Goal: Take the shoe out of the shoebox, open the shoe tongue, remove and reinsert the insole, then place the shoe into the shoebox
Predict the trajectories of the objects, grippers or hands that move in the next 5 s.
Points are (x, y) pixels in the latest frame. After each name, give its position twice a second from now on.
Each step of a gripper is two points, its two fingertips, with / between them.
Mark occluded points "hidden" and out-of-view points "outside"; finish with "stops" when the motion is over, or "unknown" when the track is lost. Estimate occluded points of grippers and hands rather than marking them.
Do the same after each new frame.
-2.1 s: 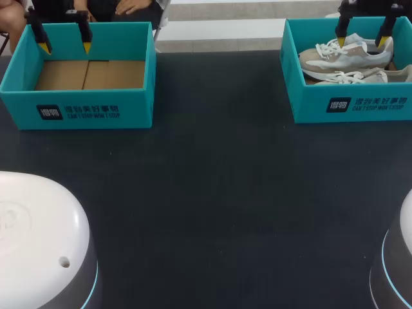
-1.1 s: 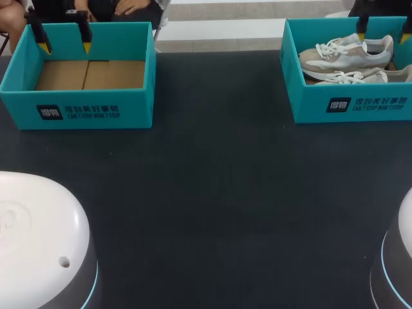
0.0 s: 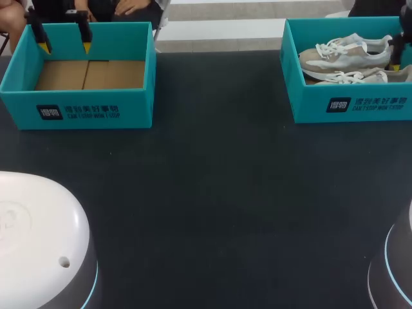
white lace-up sneaker: (366, 86) (366, 86) (366, 86) (369, 81) (371, 64) (364, 45) (345, 48) (320, 62) (282, 91) (245, 124) (235, 127)
robot's right gripper: (396, 73)/outside (403, 75)/outside (403, 82)/outside (411, 83)/outside outside outside (408, 33)/(411, 32) (408, 36)/(411, 35) (351, 73)/(354, 72) (306, 99)/(310, 98) (304, 97)/(307, 96)

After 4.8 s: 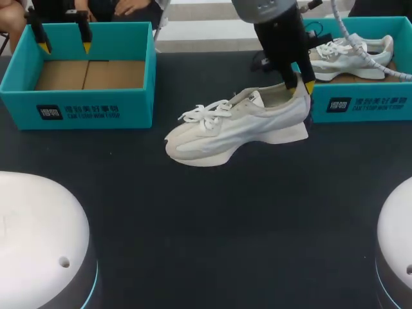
white lace-up sneaker: (239, 125) (228, 130) (217, 142) (207, 164) (198, 185) (201, 199) stops
black and blue insole: hidden hidden (217, 146) (207, 167) (198, 187) (201, 200) stops
robot's right gripper: (303, 97)/(307, 96) (302, 101)/(306, 100) (275, 130)/(279, 130) (267, 157)/(270, 157) (254, 175)/(257, 175) (258, 189)/(261, 189) (241, 187)/(262, 186) (236, 180)/(273, 170) (225, 181)/(260, 167) (214, 196)/(241, 169) (218, 204)/(229, 168)

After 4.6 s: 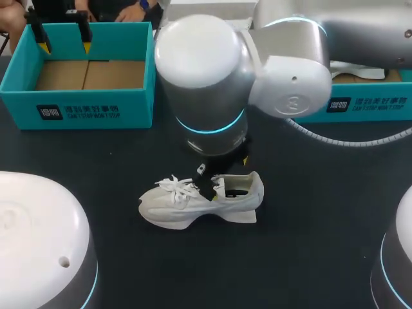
robot's right gripper: (215, 198)/(239, 168) (217, 207)/(225, 170) (239, 200)/(240, 164) (267, 204)/(264, 169) (277, 205)/(274, 170) (288, 206)/(283, 173) (283, 208)/(279, 176) (285, 213)/(282, 181) (285, 213)/(282, 181) (284, 212)/(282, 181) (267, 213)/(267, 182)

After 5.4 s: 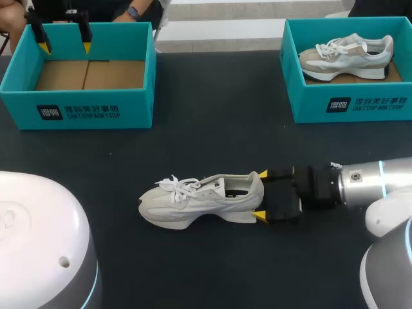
robot's left gripper: (53, 54)/(86, 53) (53, 54)/(86, 53) (53, 54)/(86, 53) (53, 54)/(86, 53) (86, 70)/(121, 67) (127, 102)/(164, 101) (138, 115)/(176, 111) (138, 115)/(176, 112) (168, 157)/(206, 154) (193, 183)/(230, 181) (200, 187)/(235, 188)
robot's right gripper: (253, 215)/(255, 185) (243, 216)/(243, 186) (240, 215)/(240, 190) stops

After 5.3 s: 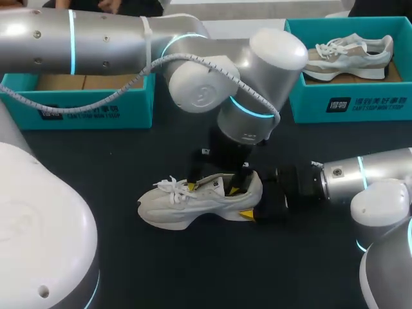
robot's left gripper: (193, 190)/(226, 193) (185, 187)/(213, 190) (184, 188)/(186, 188) (154, 198)/(156, 197) (136, 211)/(150, 208) (141, 187)/(179, 188) (170, 151)/(207, 166) (199, 142)/(215, 159) (208, 152)/(208, 152) (210, 156)/(210, 157) (214, 175)/(214, 175)

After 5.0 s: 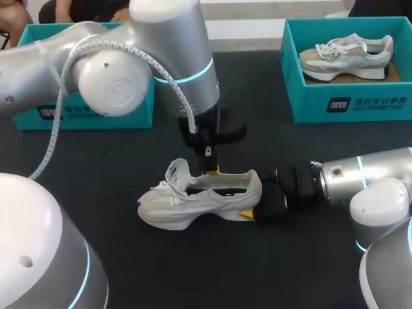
black and blue insole: (201, 201) (201, 201) (201, 201) (201, 201) (201, 201) (201, 201) (201, 201) (201, 197) (201, 191) (207, 186) (217, 187)
robot's left gripper: (214, 175)/(214, 175) (214, 175)/(214, 175) (218, 177)/(218, 178) (227, 191)/(227, 191) (225, 207)/(225, 208) (225, 203)/(223, 213) (221, 204)/(220, 207) (217, 194)/(217, 195) (214, 185)/(214, 186) (217, 178)/(217, 179) (235, 180)/(234, 184)

